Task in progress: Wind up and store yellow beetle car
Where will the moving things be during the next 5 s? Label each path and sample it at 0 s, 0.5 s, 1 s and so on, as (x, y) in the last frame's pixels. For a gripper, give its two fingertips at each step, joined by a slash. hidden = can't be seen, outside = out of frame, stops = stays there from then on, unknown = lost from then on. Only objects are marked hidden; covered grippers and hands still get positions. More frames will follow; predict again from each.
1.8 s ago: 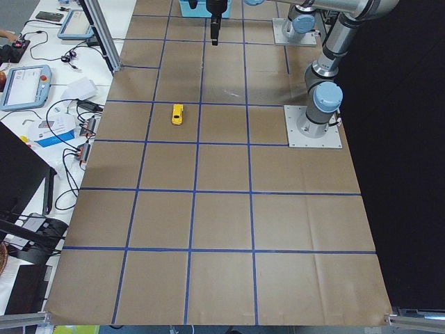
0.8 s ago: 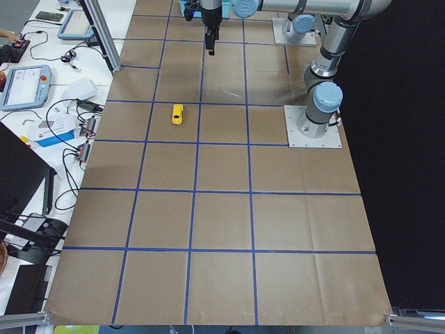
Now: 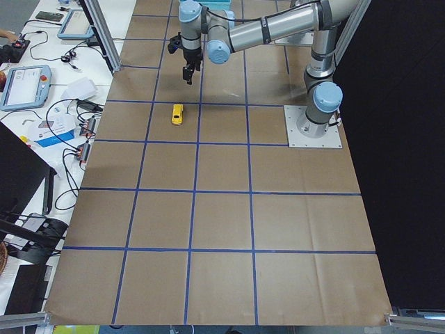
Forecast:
robot's left gripper: (190, 84)/(198, 71) (186, 91)/(199, 82) (179, 99)/(196, 96) (168, 101)/(186, 104) (168, 105)/(185, 107) (169, 108)/(186, 108) (171, 110)/(186, 110) (172, 111)/(184, 111) stops

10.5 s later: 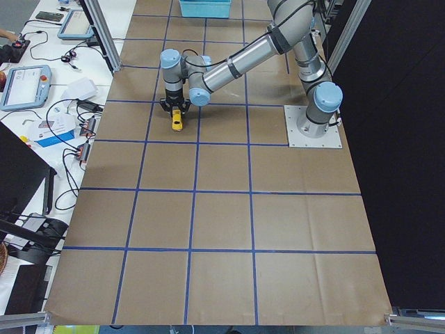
yellow beetle toy car: (177, 120) (177, 121) (177, 122) (176, 124) (176, 126) (176, 127) stops
robot's left gripper: (173, 117)/(182, 117) (173, 120)/(182, 120) (173, 120)/(181, 120) (172, 122)/(181, 122) (172, 123)/(181, 123) (172, 124)/(181, 124) stops

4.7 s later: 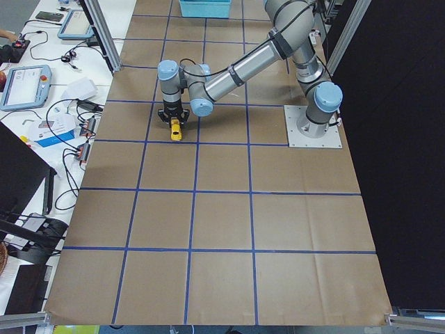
yellow beetle toy car: (176, 130) (176, 130) (176, 130) (176, 132) (176, 133) (176, 134) (176, 134) (175, 135) (175, 136) stops

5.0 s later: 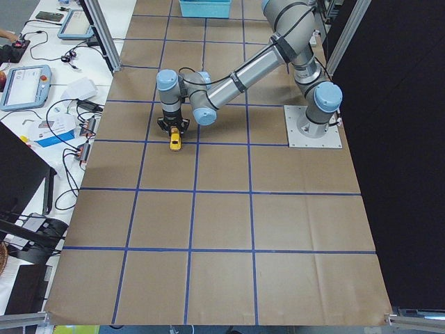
yellow beetle toy car: (175, 139) (175, 140) (175, 142) (175, 142) (175, 143) (176, 145) (176, 147) stops
robot's left gripper: (172, 136)/(181, 136) (172, 137)/(181, 138) (172, 139)/(181, 139) (172, 139)/(181, 140) (172, 139)/(181, 140) (172, 142)/(181, 143) stops

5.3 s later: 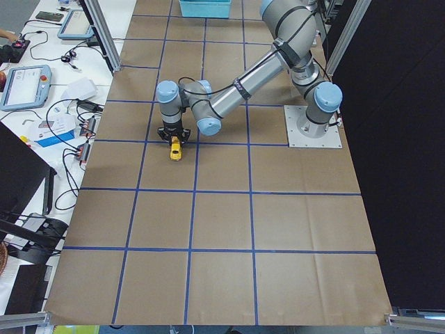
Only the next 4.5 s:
yellow beetle toy car: (176, 149) (176, 152) (176, 153) (176, 154) (177, 155) (177, 156) (178, 152) (179, 142) (180, 128) (181, 111)
robot's left gripper: (172, 145)/(181, 146) (173, 148)/(182, 149) (173, 150)/(182, 150) (173, 150)/(182, 151) (173, 152)/(183, 152) (174, 152)/(183, 153) (173, 152)/(184, 152) (170, 129)/(190, 128) (184, 91)/(202, 85) (201, 59)/(211, 49)

